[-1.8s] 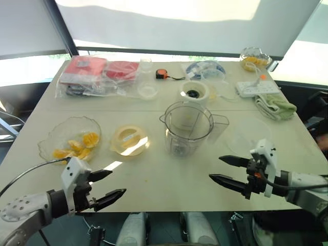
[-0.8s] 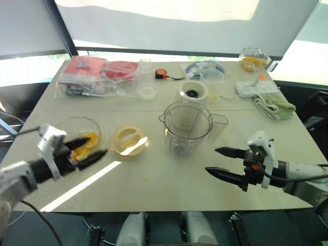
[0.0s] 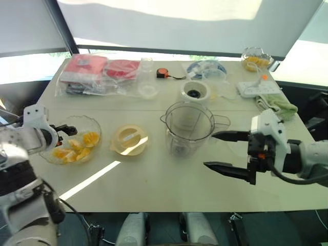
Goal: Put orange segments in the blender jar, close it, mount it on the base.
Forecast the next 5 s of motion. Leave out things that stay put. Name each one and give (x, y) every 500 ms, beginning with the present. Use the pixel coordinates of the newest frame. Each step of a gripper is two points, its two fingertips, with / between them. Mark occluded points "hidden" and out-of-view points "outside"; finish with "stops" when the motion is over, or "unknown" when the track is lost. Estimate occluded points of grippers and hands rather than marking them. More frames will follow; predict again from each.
orange segment: (76, 146) (79, 143) (79, 143) (79, 143) (69, 133) (98, 100) (170, 86) (187, 120) (187, 142) (185, 145) (183, 145)
left gripper: (67, 126)/(77, 132) (74, 129)/(83, 136) (78, 133)/(87, 134) (82, 136)/(91, 131) (75, 129)/(85, 126) (101, 98)/(109, 100) (169, 85)/(171, 89) (191, 104)/(191, 116) (191, 71)/(197, 91) (159, 94)/(167, 116) (147, 113)/(154, 136)
right gripper: (203, 163)/(211, 135) (208, 161)/(215, 133) (209, 159)/(218, 131) (211, 157)/(220, 129) (212, 155)/(221, 128) (214, 155)/(225, 134) (218, 154)/(234, 138) (219, 147)/(239, 132) (232, 144)/(255, 132) (266, 157)/(295, 154) (262, 153)/(289, 152)

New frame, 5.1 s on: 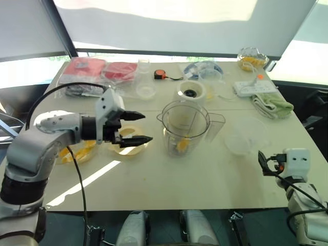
clear plastic measuring cup: (247, 136) (248, 135) (249, 135) (242, 127) (224, 110) (206, 93) (195, 83) (200, 74) (202, 77) stops
left gripper: (146, 116)/(153, 138) (144, 121)/(152, 142) (143, 125)/(151, 146) (142, 125)/(150, 146) (141, 121)/(148, 142) (139, 116)/(147, 138) (140, 116)/(147, 136) (141, 116)/(149, 137) stops
right gripper: (259, 151)/(285, 150) (259, 145)/(279, 144) (260, 140)/(272, 139) (255, 127)/(261, 125) (238, 101)/(243, 98) (221, 75)/(224, 70) (210, 61)/(213, 56) (216, 52)/(219, 47) (218, 54)/(221, 49) (214, 53)/(215, 46) (213, 50)/(212, 43)

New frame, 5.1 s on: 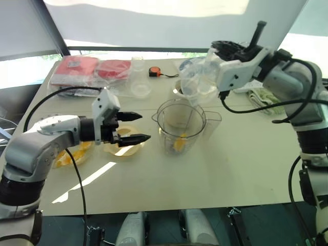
clear plastic measuring cup: (201, 79) (201, 72) (203, 68) (242, 41) (294, 91) (275, 117) (262, 124) (258, 120) (262, 121) (265, 123) (266, 124)
clear blender jar: (182, 128) (182, 128) (182, 128) (183, 128) (184, 128) (181, 128) (181, 128) (181, 128) (184, 128) (188, 129) (189, 129)
left gripper: (142, 116)/(151, 136) (143, 116)/(152, 136) (144, 115)/(152, 135) (143, 110)/(152, 129) (147, 93)/(157, 113) (148, 96)/(160, 115) (149, 95)/(160, 114) (144, 96)/(157, 114) (136, 103)/(144, 119) (131, 117)/(135, 132) (129, 126)/(132, 139)
right gripper: (213, 49)/(212, 43) (210, 37)/(211, 31) (210, 32)/(211, 26) (255, 42)/(261, 37) (309, 100)/(315, 98) (284, 122)/(290, 120) (272, 127)/(278, 126) (264, 132)/(288, 131) (258, 141)/(287, 141) (245, 149)/(274, 145) (234, 150)/(256, 141)

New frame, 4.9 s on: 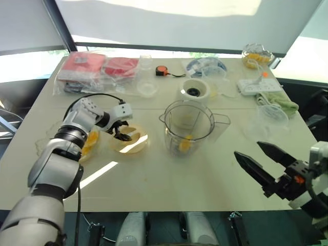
yellow blender lid: (129, 139) (126, 141) (122, 141) (121, 141) (122, 141) (135, 94) (166, 88) (192, 102) (185, 116) (181, 122) (182, 124)
clear blender jar: (189, 129) (188, 130) (188, 130) (188, 130) (188, 130) (188, 130) (188, 130) (188, 130) (185, 130) (183, 131) (183, 132)
left gripper: (128, 125)/(132, 139) (135, 133)/(135, 139) (123, 130)/(127, 141) (119, 134)/(124, 145) (123, 135)/(124, 142) (135, 88)/(137, 95) (167, 82)/(167, 90) (195, 95)/(192, 105) (190, 110)/(185, 119) (186, 116)/(181, 124) (186, 117)/(182, 125)
right gripper: (234, 152)/(257, 142) (231, 146)/(253, 136) (228, 144)/(250, 135) (226, 143)/(247, 134) (225, 142)/(248, 133) (224, 142)/(246, 134) (223, 138)/(245, 130) (221, 136)/(243, 129) (219, 137)/(241, 131) (204, 140)/(223, 133) (202, 137)/(218, 131)

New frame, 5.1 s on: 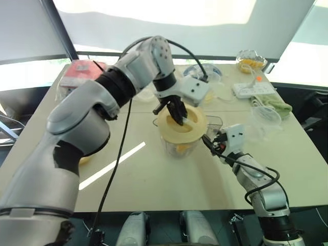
orange segment: (181, 147) (184, 148) (186, 149) (188, 151) (188, 149) (204, 125) (221, 85) (214, 71) (204, 78) (207, 85) (204, 86)
clear plastic measuring cup: (261, 125) (264, 126) (267, 129) (269, 130) (270, 128) (273, 126) (273, 126) (271, 125) (272, 126) (272, 125) (269, 125)
yellow blender lid: (182, 124) (186, 124) (190, 125) (191, 126) (191, 124) (217, 88) (245, 30) (231, 15) (218, 25) (220, 35) (218, 37)
clear blender jar: (183, 132) (187, 133) (189, 134) (191, 135) (191, 134) (211, 106) (233, 62) (221, 51) (211, 59) (213, 66) (211, 68)
left gripper: (187, 117)/(182, 126) (189, 117)/(188, 126) (192, 117)/(192, 126) (193, 115)/(196, 129) (192, 106)/(196, 121) (168, 71)/(178, 85) (144, 101)/(155, 112) (148, 103)/(160, 113) (148, 99)/(160, 110) stops
right gripper: (202, 135)/(217, 130) (206, 137)/(215, 133) (209, 138)/(214, 135) (211, 139)/(215, 136) (211, 137)/(216, 134) (236, 112)/(241, 108) (260, 68)/(266, 63) (241, 53)/(246, 50) (231, 60)/(236, 57) (233, 69)/(237, 65) (231, 70)/(235, 67)

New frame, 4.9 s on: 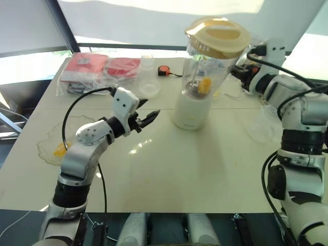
yellow blender lid: (218, 37) (219, 37) (216, 37) (209, 34) (216, 35) (216, 35) (212, 35) (214, 37) (214, 40) (215, 39) (217, 38)
clear blender jar: (211, 68) (211, 68) (209, 67) (205, 65) (210, 66) (210, 66) (209, 66) (210, 68) (209, 70) (209, 69) (211, 68)
left gripper: (148, 99)/(160, 110) (149, 100)/(161, 111) (153, 101)/(166, 112) (157, 104)/(170, 114) (155, 105)/(168, 115) (155, 106)/(168, 116) (151, 104)/(163, 116) (146, 101)/(159, 113) stops
right gripper: (231, 70)/(235, 67) (232, 71)/(236, 68) (230, 70)/(235, 68) (220, 78)/(242, 75) (213, 100)/(236, 97) (228, 83)/(249, 80) (231, 73)/(241, 71) (235, 70)/(241, 68) (237, 73)/(242, 71) (233, 71)/(239, 68) (231, 69)/(236, 66)

